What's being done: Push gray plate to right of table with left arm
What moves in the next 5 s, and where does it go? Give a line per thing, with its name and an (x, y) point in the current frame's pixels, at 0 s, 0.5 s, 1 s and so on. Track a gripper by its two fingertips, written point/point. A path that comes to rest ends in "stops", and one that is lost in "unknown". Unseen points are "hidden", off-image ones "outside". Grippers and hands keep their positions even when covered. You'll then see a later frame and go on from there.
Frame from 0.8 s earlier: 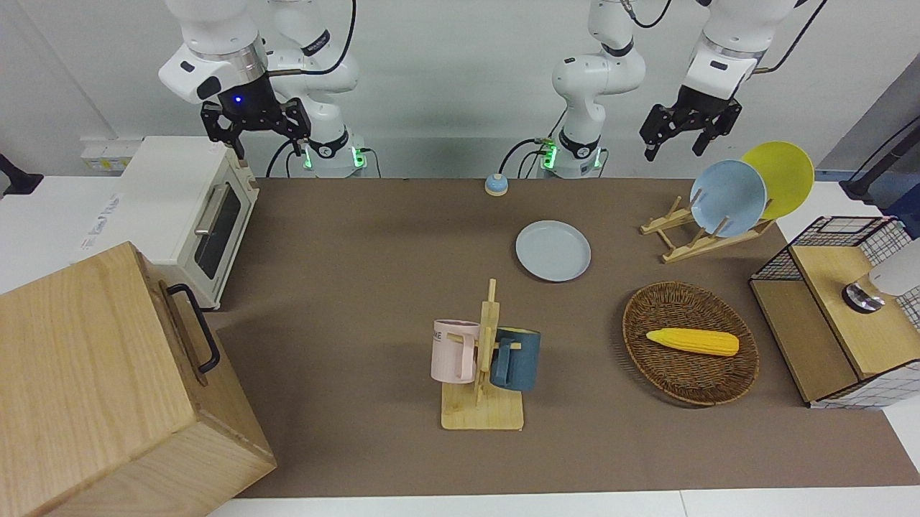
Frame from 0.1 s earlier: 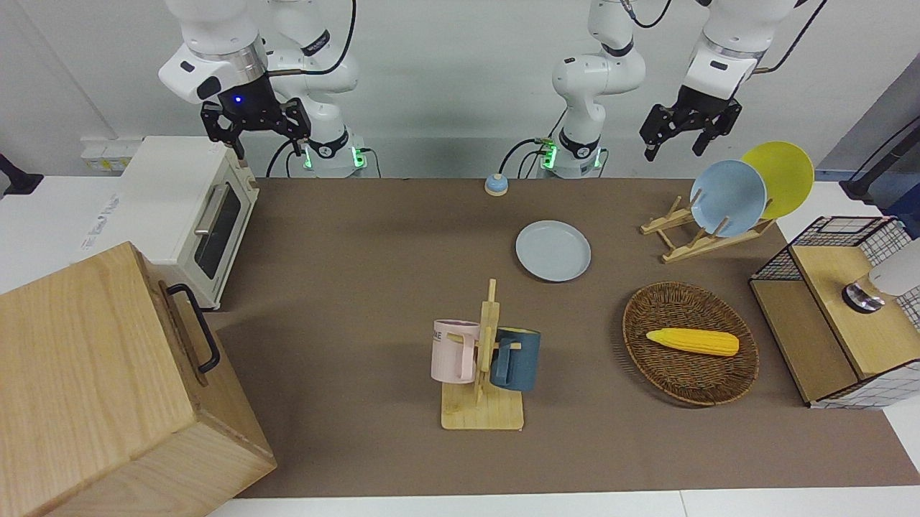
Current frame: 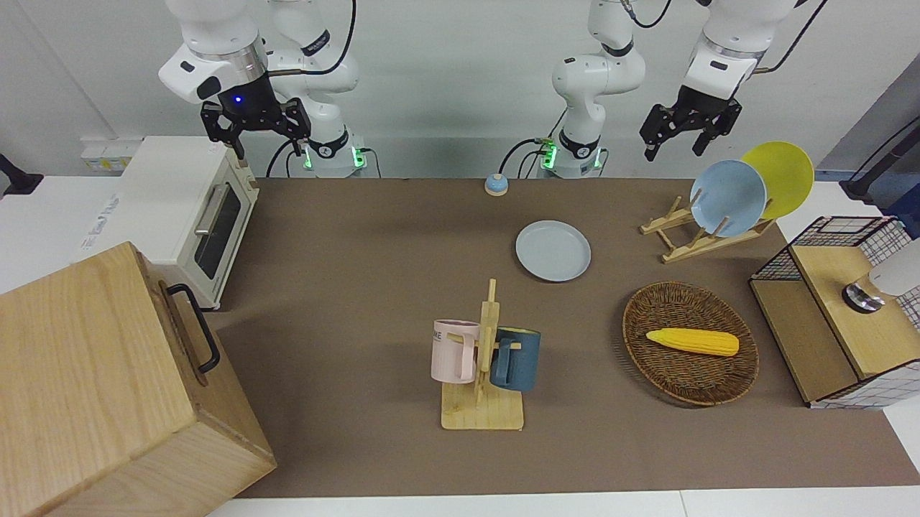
right gripper: (648, 159)/(697, 155) (648, 159)/(697, 155) (645, 159)/(694, 155) (643, 160)/(692, 156) (641, 161)/(689, 156) (634, 160)/(680, 155) (622, 183)/(664, 178) (598, 209)/(637, 204) (571, 234)/(605, 231) (574, 242)/(582, 242) (562, 245)/(568, 245)

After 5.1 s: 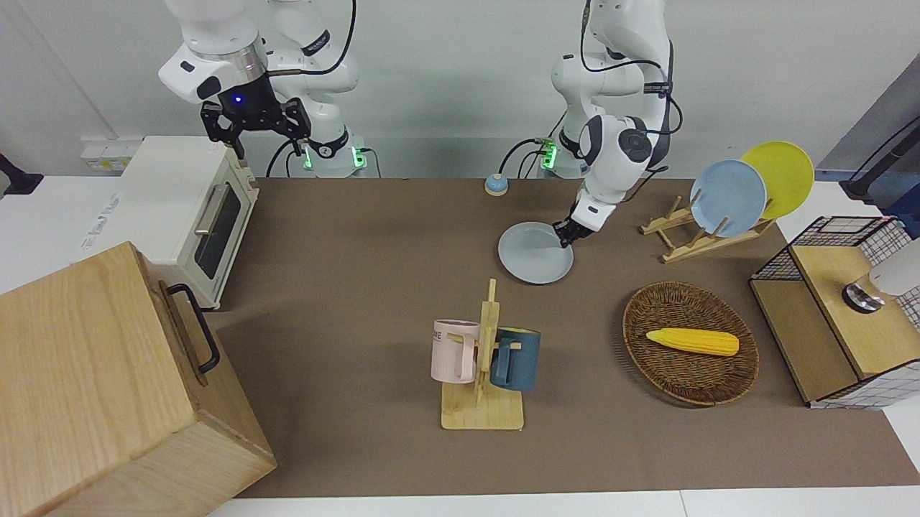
gray plate: (535, 251) (478, 253) (439, 251) (416, 250) (404, 250) stops
right gripper: (561, 246)/(566, 246) (505, 245)/(511, 245) (466, 242)/(472, 242) (443, 240)/(449, 240) (433, 240)/(438, 240) (433, 245)/(463, 243) (493, 240)/(530, 237) (543, 228)/(583, 224) (579, 210)/(622, 206) (605, 186)/(649, 182) (630, 162)/(676, 158)

